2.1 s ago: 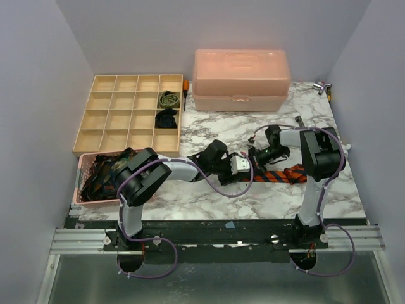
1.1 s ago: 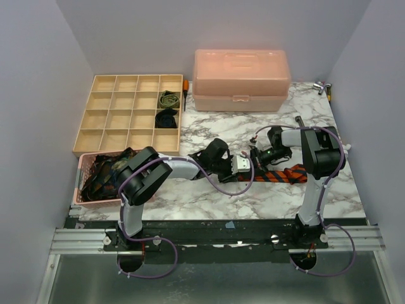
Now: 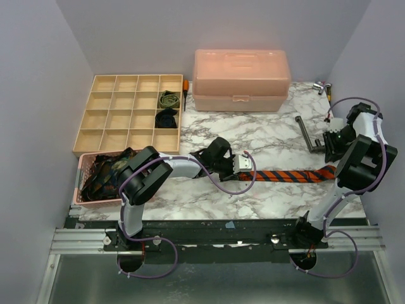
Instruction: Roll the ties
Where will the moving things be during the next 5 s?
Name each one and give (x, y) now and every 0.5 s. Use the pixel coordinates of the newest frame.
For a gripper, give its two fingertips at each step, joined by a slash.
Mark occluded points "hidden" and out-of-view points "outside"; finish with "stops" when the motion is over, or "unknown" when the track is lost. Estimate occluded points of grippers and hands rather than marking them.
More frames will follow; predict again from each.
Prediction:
orange and navy striped tie: (291, 175) (295, 176) stops
robot's left gripper: (238, 176)/(238, 179) (237, 175)/(238, 179) (237, 175)/(237, 179) (237, 173)/(238, 180) (229, 171)/(231, 186) (240, 169)/(243, 181) (247, 173)/(248, 179) (242, 172)/(243, 178) (239, 172)/(239, 178) (239, 172)/(239, 178) (225, 165)/(231, 184)
robot's right gripper: (325, 162)/(331, 162) (288, 155)/(294, 156) (246, 169)/(251, 171) (248, 174)/(248, 174) (250, 178)/(250, 178) (250, 178)/(250, 178) (250, 178)/(250, 178) (246, 174)/(249, 175) (247, 164)/(251, 167) (246, 173)/(246, 173) (250, 175)/(250, 175)

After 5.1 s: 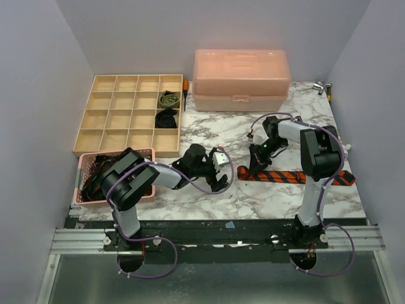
orange and navy striped tie: (297, 177) (296, 177) (296, 177) (296, 177) (296, 177) (297, 177) (297, 177) (297, 177) (296, 178) (291, 182) (291, 186)
robot's left gripper: (225, 166)/(231, 185) (241, 169)/(245, 184) (249, 164)/(252, 174) (247, 171)/(249, 179) (248, 171)/(250, 179) (247, 171)/(248, 179) (247, 172)/(247, 179) (247, 172)/(247, 179) (246, 173)/(246, 180) (236, 168)/(237, 182) (238, 167)/(239, 184)
robot's right gripper: (249, 176)/(249, 176) (248, 177)/(248, 177) (249, 177)/(249, 177) (249, 177)/(249, 177) (249, 178)/(249, 178) (247, 176)/(251, 177) (256, 166)/(262, 167) (246, 171)/(251, 173) (246, 175)/(246, 175) (244, 177)/(244, 177) (244, 177)/(244, 177)

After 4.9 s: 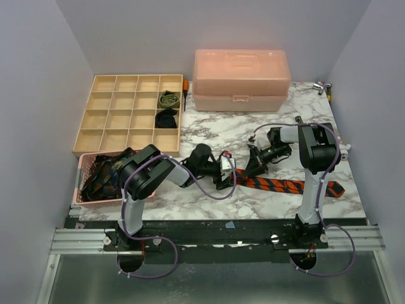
orange and navy striped tie: (290, 186) (291, 185) (290, 182) (287, 174) (285, 171) (285, 170) (284, 170) (284, 171) (280, 173) stops
robot's left gripper: (235, 168)/(237, 185) (239, 174)/(240, 181) (239, 173)/(240, 178) (234, 169)/(235, 174) (233, 169)/(234, 174) (233, 168)/(234, 173) (233, 169)/(234, 174) (233, 170)/(234, 175) (224, 168)/(226, 183) (234, 166)/(236, 179) (236, 168)/(236, 173)
robot's right gripper: (244, 177)/(244, 177) (243, 179)/(243, 179) (276, 176)/(279, 176) (287, 184)/(290, 184) (277, 165)/(281, 164) (250, 165)/(254, 165) (238, 169)/(241, 170) (239, 172)/(239, 172) (239, 175)/(239, 175) (239, 175)/(239, 175) (247, 171)/(250, 172)

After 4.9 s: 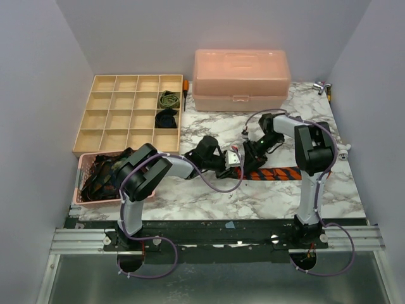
orange and navy striped tie: (282, 174) (280, 174) (280, 174) (283, 173) (285, 172) (285, 173) (285, 174) (284, 173) (284, 171) (283, 165) (283, 163)
robot's right gripper: (244, 172)/(247, 173) (253, 174)/(255, 175) (253, 175)/(254, 175) (260, 172)/(261, 173) (268, 164)/(271, 164) (273, 172)/(275, 172) (273, 171)/(274, 171) (270, 160)/(275, 160) (288, 169)/(289, 170) (291, 161)/(292, 161) (277, 147)/(283, 148)

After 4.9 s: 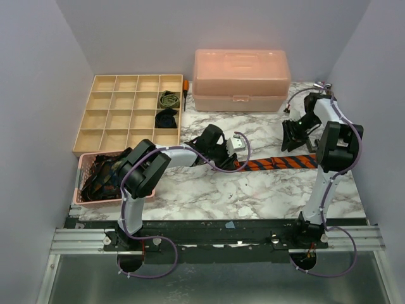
orange and navy striped tie: (283, 163) (282, 163) (278, 165) (276, 167) (276, 167) (277, 167) (277, 167) (275, 167) (277, 166) stops
robot's left gripper: (232, 162)/(234, 167) (232, 162)/(234, 168) (233, 162)/(234, 168) (231, 164)/(232, 170) (230, 166)/(230, 172) (230, 166)/(231, 172) (231, 165)/(231, 173) (222, 163)/(225, 180) (233, 162)/(235, 175) (238, 161)/(240, 176) (237, 164)/(238, 171)
robot's right gripper: (282, 151)/(287, 151) (244, 155)/(248, 157) (239, 165)/(242, 166) (239, 168)/(241, 169) (239, 166)/(242, 168) (234, 164)/(239, 166) (235, 171)/(235, 171) (237, 173)/(237, 173) (239, 171)/(239, 171) stops

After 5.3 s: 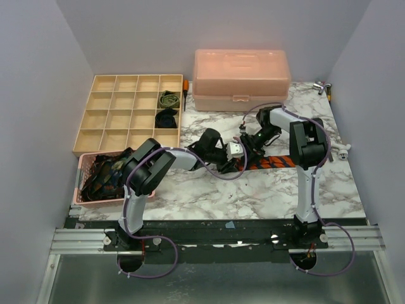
orange and navy striped tie: (278, 162) (278, 163) (278, 163) (274, 162) (273, 160) (274, 160) (277, 164) (281, 169) (280, 172) (281, 168) (282, 164)
robot's left gripper: (236, 163)/(237, 170) (234, 165)/(235, 171) (233, 165)/(234, 171) (225, 161)/(228, 176) (236, 161)/(238, 171) (237, 161)/(240, 168) (237, 160)/(239, 166) (235, 160)/(236, 166) (234, 162)/(234, 169) stops
robot's right gripper: (241, 165)/(246, 167) (240, 161)/(240, 161) (237, 169)/(237, 169) (237, 169)/(237, 169) (237, 167)/(237, 167) (237, 168)/(237, 168) (241, 162)/(242, 163) (257, 160)/(259, 160) (261, 160)/(264, 160) (283, 177)/(285, 177) (286, 166)/(289, 166)

